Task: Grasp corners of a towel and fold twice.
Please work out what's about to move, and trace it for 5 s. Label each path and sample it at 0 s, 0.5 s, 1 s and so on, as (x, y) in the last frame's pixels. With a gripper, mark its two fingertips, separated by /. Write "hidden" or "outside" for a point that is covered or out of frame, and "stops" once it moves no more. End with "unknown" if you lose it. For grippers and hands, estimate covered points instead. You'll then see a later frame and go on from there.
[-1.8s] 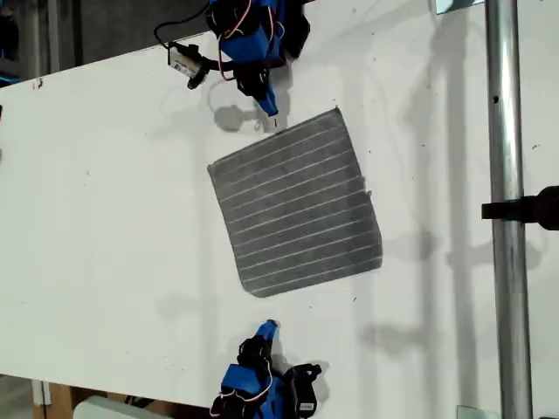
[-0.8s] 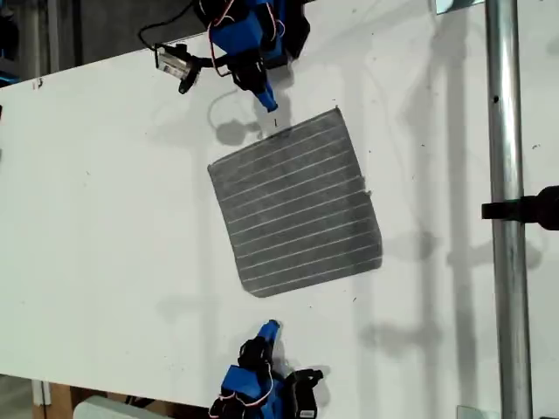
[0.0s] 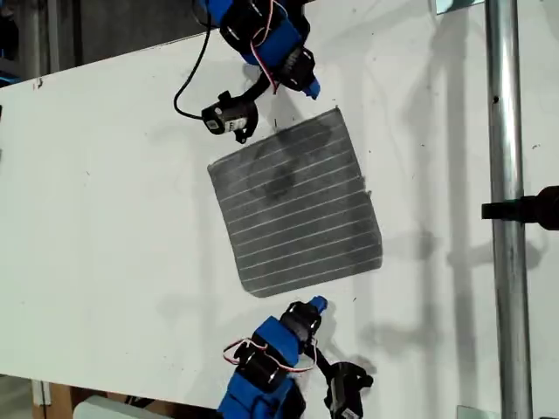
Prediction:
robot's left gripper: (325, 297)/(325, 297) (348, 284)/(342, 291) (350, 284)/(332, 300) (349, 285)/(334, 303) (354, 278)/(344, 293) (368, 267)/(358, 282) (363, 260)/(358, 268) (353, 291)/(347, 304) (361, 271)/(351, 286) (367, 256)/(359, 269) (357, 271)/(356, 273)
robot's right gripper: (307, 92)/(307, 92) (311, 99)/(321, 103) (307, 101)/(329, 114) (310, 115)/(325, 127) (313, 123)/(314, 123) stops

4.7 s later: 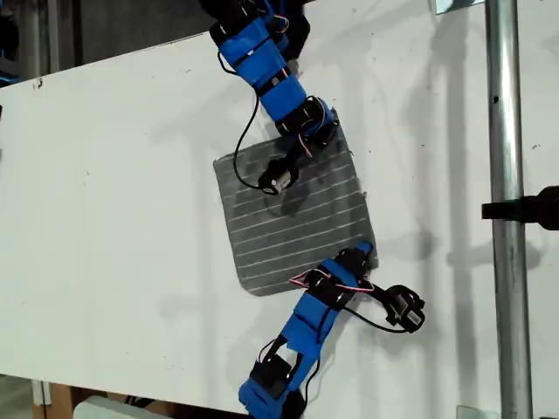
gray striped towel: (294, 207) (291, 208) (298, 214) (310, 222) (283, 223) (262, 222) (247, 221) (252, 218) (257, 216) stops
robot's left gripper: (361, 267)/(355, 279) (357, 271)/(356, 272) (379, 278)/(378, 279) (383, 287)/(382, 287) (317, 279)/(317, 280) (256, 286)/(256, 287) (257, 290)/(257, 291) (282, 279)/(282, 280) (286, 283)/(283, 293) (294, 318)/(291, 329) (310, 330)/(309, 333)
robot's right gripper: (315, 126)/(315, 126) (315, 127)/(315, 127) (326, 126)/(326, 126) (330, 127)/(330, 127) (265, 142)/(265, 143) (214, 161)/(214, 161) (213, 147)/(213, 147) (238, 136)/(238, 137) (236, 131)/(242, 143) (221, 110)/(225, 130) (227, 130)/(230, 150)

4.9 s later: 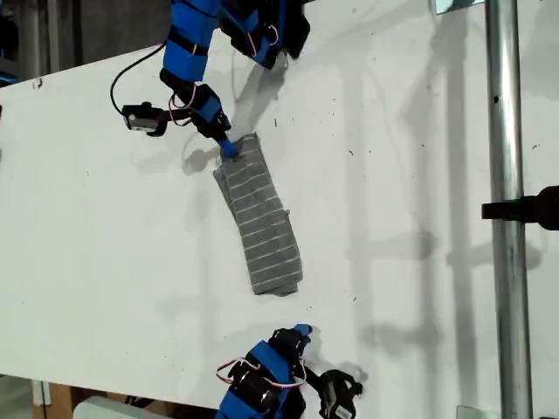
gray striped towel: (259, 216) (261, 224) (264, 196) (268, 172) (271, 167) (271, 172) stops
robot's left gripper: (308, 329)/(307, 334) (304, 333)/(304, 333) (304, 334)/(304, 334) (304, 333)/(304, 333) (303, 331)/(303, 331) (304, 330)/(304, 330) (295, 319)/(295, 320) (276, 316)/(277, 317) (328, 353)/(328, 353) (256, 317)/(256, 317) (235, 325)/(235, 325)
robot's right gripper: (225, 128)/(229, 148) (233, 154)/(239, 174) (244, 173)/(245, 173) (260, 79)/(260, 80) (255, 154)/(255, 155) (210, 163)/(208, 172) (258, 111)/(257, 112) (268, 106)/(266, 111) (262, 105)/(260, 110) stops

